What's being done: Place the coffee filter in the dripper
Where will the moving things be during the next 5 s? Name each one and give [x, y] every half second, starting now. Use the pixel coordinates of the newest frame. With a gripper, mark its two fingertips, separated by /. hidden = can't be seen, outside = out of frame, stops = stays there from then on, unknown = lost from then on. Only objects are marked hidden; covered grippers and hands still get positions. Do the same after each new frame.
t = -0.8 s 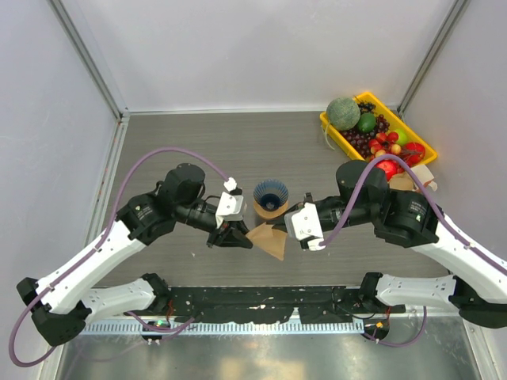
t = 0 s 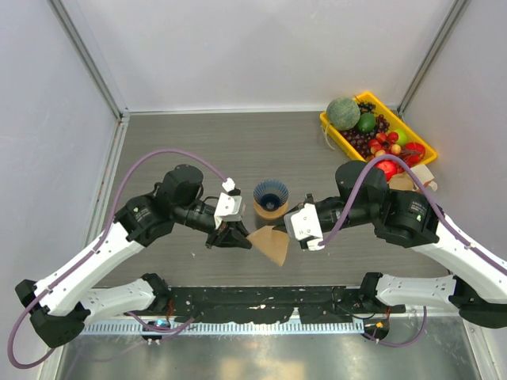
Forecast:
brown paper coffee filter: [271, 243] [270, 236] [269, 217] [271, 204] [273, 195] stops
robot's left gripper: [253, 242]/[252, 246] [251, 238]/[251, 238] [252, 216]/[252, 217] [225, 196]/[234, 226] [217, 203]/[228, 225] [217, 205]/[228, 227] [229, 191]/[235, 201] [253, 185]/[255, 187] [257, 185]/[259, 186] [257, 188]/[260, 189] [258, 190]/[261, 191]
robot's right gripper: [268, 225]/[268, 225] [269, 221]/[268, 190] [269, 207]/[271, 195] [277, 187]/[278, 186] [281, 190]/[281, 190] [276, 188]/[283, 175] [293, 183]/[299, 168] [282, 194]/[288, 182] [277, 191]/[283, 182] [277, 196]/[283, 188] [276, 196]/[283, 188]

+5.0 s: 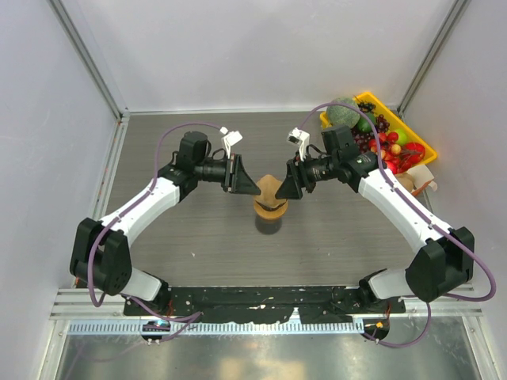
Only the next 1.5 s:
robot's left gripper: [258, 190]/[261, 191] [258, 190]/[262, 192] [259, 186]/[263, 189] [254, 178]/[260, 188]
robot's right gripper: [276, 196]/[283, 188] [276, 197]/[282, 189] [275, 195]/[280, 186] [275, 190]/[282, 175]

